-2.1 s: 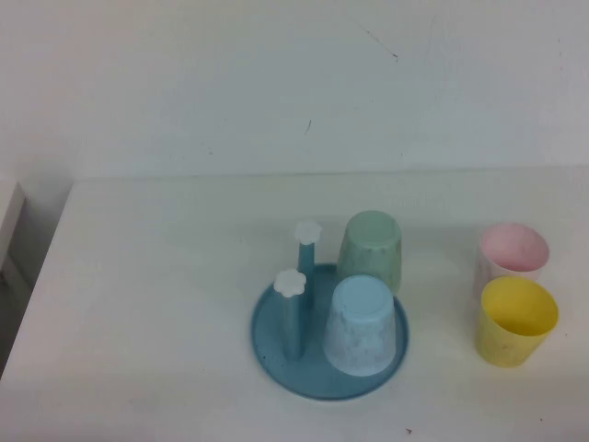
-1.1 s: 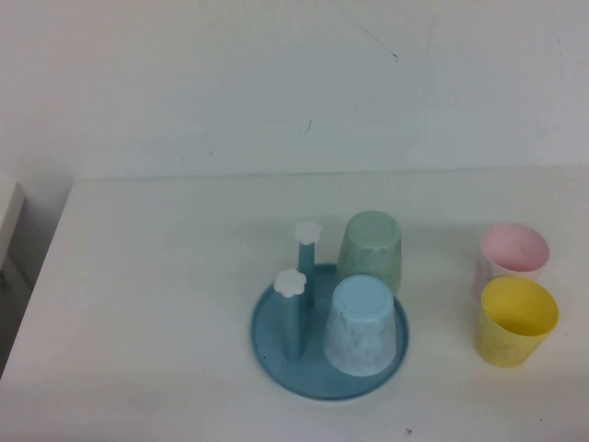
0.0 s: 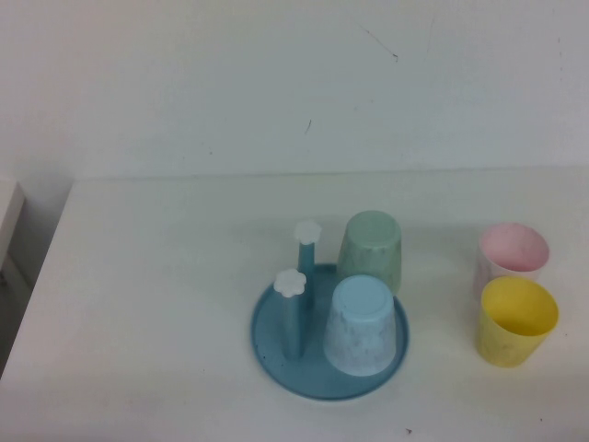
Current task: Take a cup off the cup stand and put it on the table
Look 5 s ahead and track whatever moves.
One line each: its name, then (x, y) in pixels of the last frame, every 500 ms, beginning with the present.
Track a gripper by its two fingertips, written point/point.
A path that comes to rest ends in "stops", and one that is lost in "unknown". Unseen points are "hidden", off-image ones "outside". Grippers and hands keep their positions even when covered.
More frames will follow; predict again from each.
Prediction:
robot's left gripper: outside outside outside outside outside (89, 344)/(89, 344) (96, 342)/(96, 342) (94, 350)/(94, 350) (93, 359)/(93, 359) stops
robot's right gripper: outside outside outside outside outside outside (585, 363)/(585, 363) (426, 297)/(426, 297) (363, 298)/(389, 258) (345, 320)/(387, 276) (341, 321)/(378, 285)

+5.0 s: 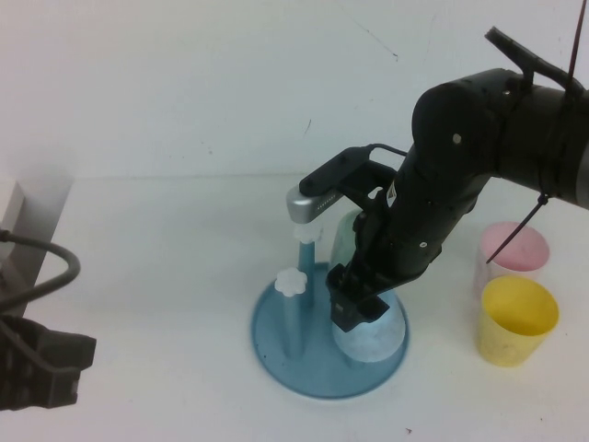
light blue cup: (366, 317) (355, 330) (338, 337) (332, 311) (319, 278) (294, 215) (263, 184) (214, 186) (196, 178) (178, 170) (152, 197)
blue cup stand with pegs: (328, 322) (328, 329) (324, 331) (321, 331) (318, 331) stops
green cup: (362, 254) (364, 262) (363, 266) (362, 269) stops
robot's left gripper: (95, 355)/(95, 355) (95, 354)/(95, 354) (96, 353)/(96, 353) (96, 348)/(96, 348) (125, 329)/(125, 329) (165, 288)/(166, 288) (153, 205)/(179, 169) (149, 201)/(174, 161) (164, 189)/(180, 155) (172, 168)/(179, 155) (177, 216)/(178, 216)
robot's right gripper: (341, 321)/(378, 285) (335, 339)/(370, 299) (321, 341)/(353, 299) (320, 334)/(346, 296) (299, 264)/(327, 226) (273, 195)/(306, 158) (260, 167)/(297, 130) (207, 167)/(245, 136) (169, 154)/(205, 127) (169, 154)/(201, 122) (160, 111)/(202, 96)

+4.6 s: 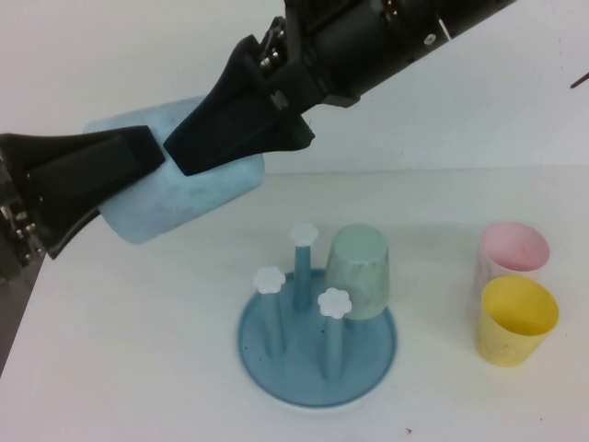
light blue cup: (174, 168) (146, 204) (119, 239) (137, 287) (158, 315) (169, 320) stops
robot's left gripper: (173, 167)/(179, 156) (168, 230)/(169, 230) (140, 242)/(141, 242) (183, 297)/(184, 297) (184, 316)/(200, 320) (175, 262)/(195, 264) (74, 221)/(75, 221) outside outside outside outside
robot's right gripper: (167, 153)/(203, 122) (177, 90)/(215, 79) (375, 6)/(375, 5) (529, 188)/(529, 187) (571, 231)/(571, 231) outside outside outside outside stops

